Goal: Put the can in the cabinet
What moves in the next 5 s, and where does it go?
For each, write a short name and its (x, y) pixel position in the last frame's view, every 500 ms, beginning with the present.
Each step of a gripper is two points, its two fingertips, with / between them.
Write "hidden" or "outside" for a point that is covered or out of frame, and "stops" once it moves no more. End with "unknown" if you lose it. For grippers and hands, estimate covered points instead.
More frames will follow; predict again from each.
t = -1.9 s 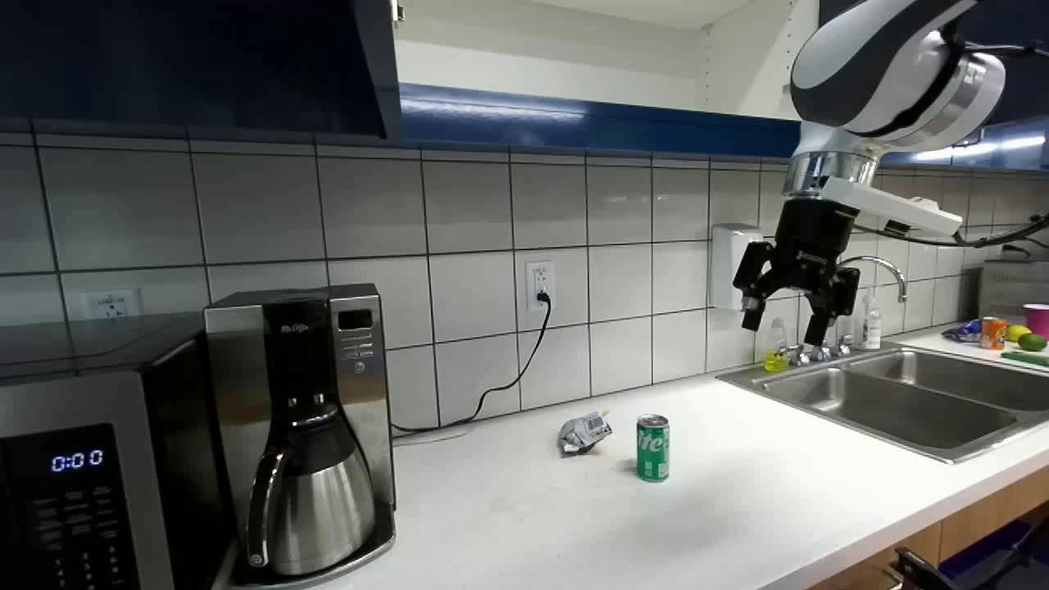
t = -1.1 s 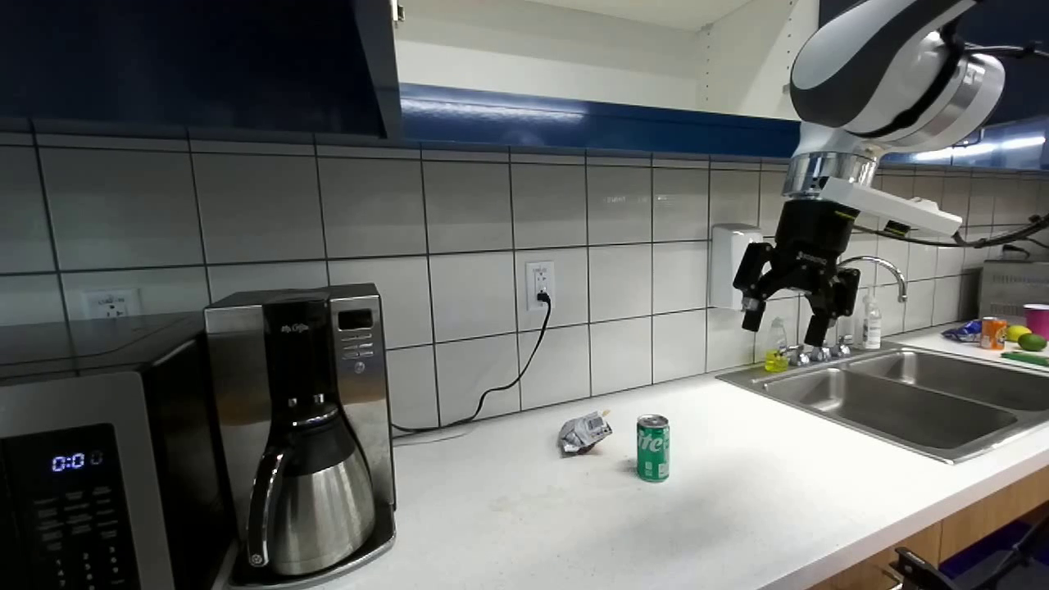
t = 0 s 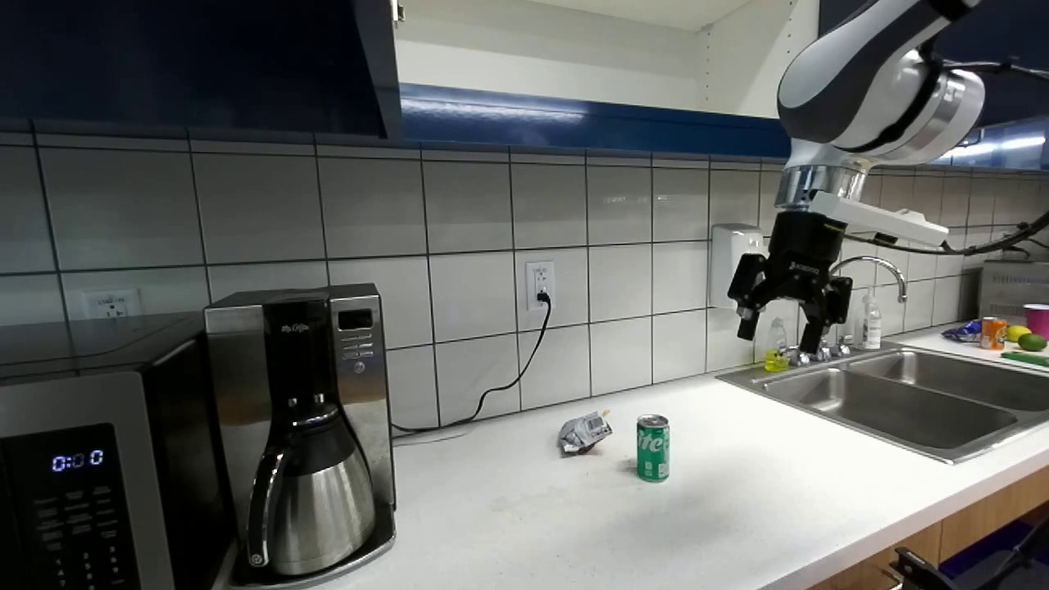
gripper: (804, 351)/(749, 340) (785, 373)/(732, 368) (765, 403)/(715, 404) (749, 430)/(703, 433) (727, 440)/(684, 444) (701, 444)/(660, 449) (688, 446)/(650, 453) (672, 446)/(635, 453) stops

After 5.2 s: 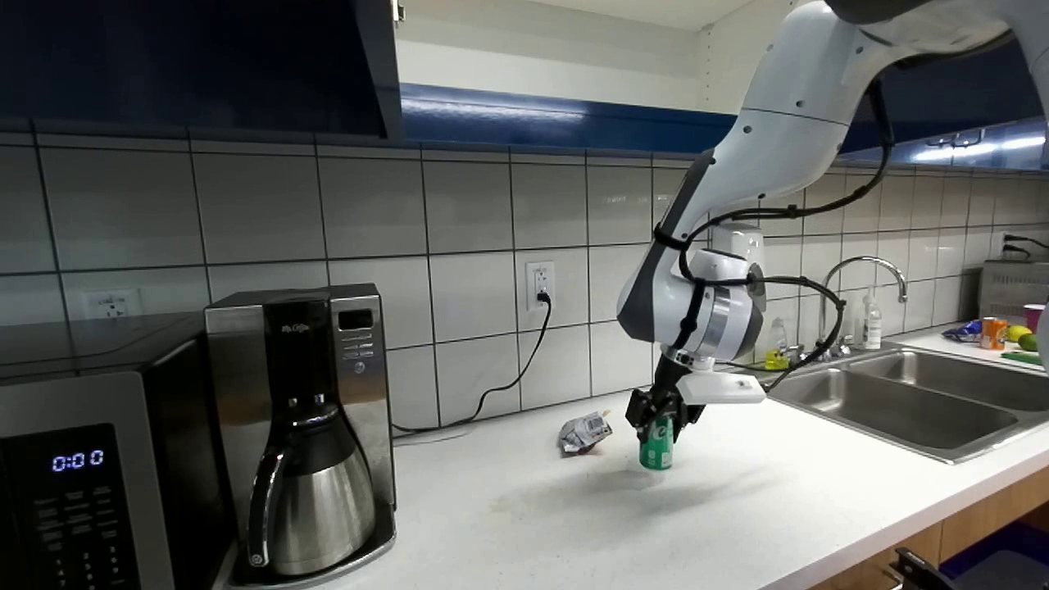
green soda can: (657, 436) (661, 418) (673, 391) (680, 351) (684, 309) (683, 261) (681, 210) (671, 165) (662, 124) (651, 86) (631, 68)
gripper: (669, 438)/(642, 442) (673, 420)/(646, 423) (685, 395)/(657, 399) (693, 357)/(664, 360) (696, 317)/(667, 319) (701, 268)/(670, 267) (695, 220)/(663, 217) (683, 176)/(652, 170) (678, 136)/(645, 128) (663, 98)/(629, 87) (641, 82)/(607, 70)

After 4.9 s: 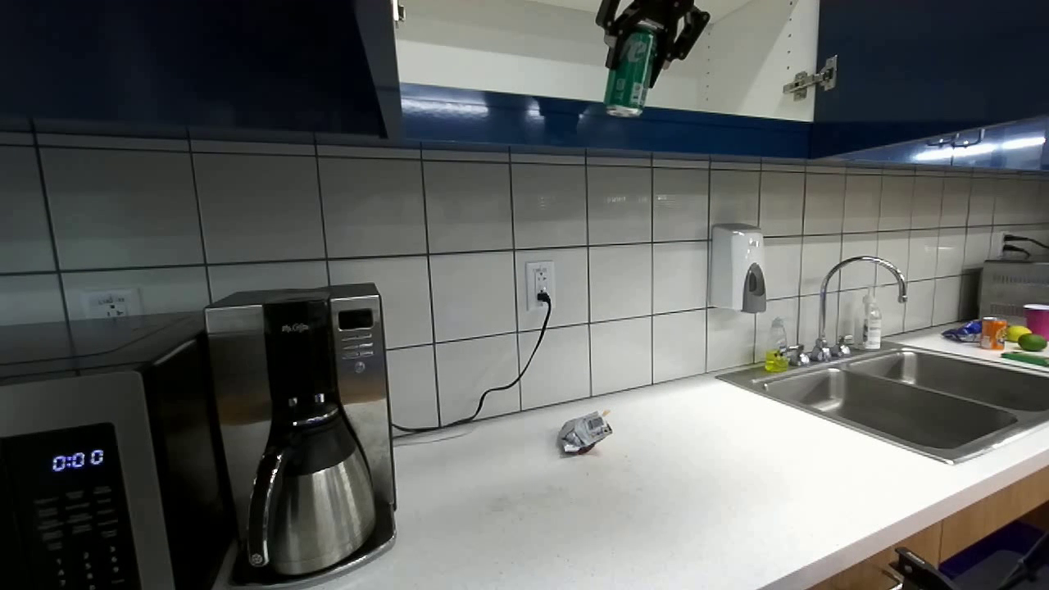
green soda can: (633, 70) (617, 50) (602, 40) (591, 43) (581, 50) (579, 58) (577, 63) stops
gripper: (644, 85)/(610, 72) (630, 67)/(595, 53) (616, 55)/(582, 41) (604, 48)/(570, 34) (595, 63)/(561, 51) (592, 74)/(558, 64) (591, 78)/(557, 69) (596, 74)/(550, 61) (597, 69)/(548, 55) (596, 68)/(547, 54) (609, 61)/(558, 45)

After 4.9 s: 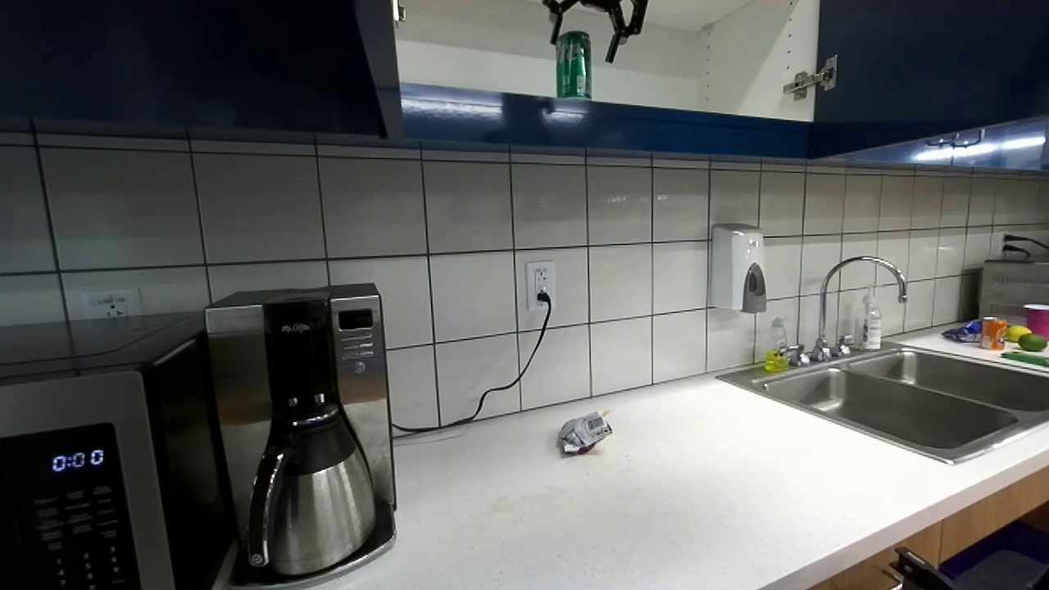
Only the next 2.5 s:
gripper: (606, 62)/(555, 46) (637, 66)/(585, 49) (670, 94)/(618, 77) (694, 146)/(641, 131) (703, 203)/(652, 191) (709, 233)/(659, 224)

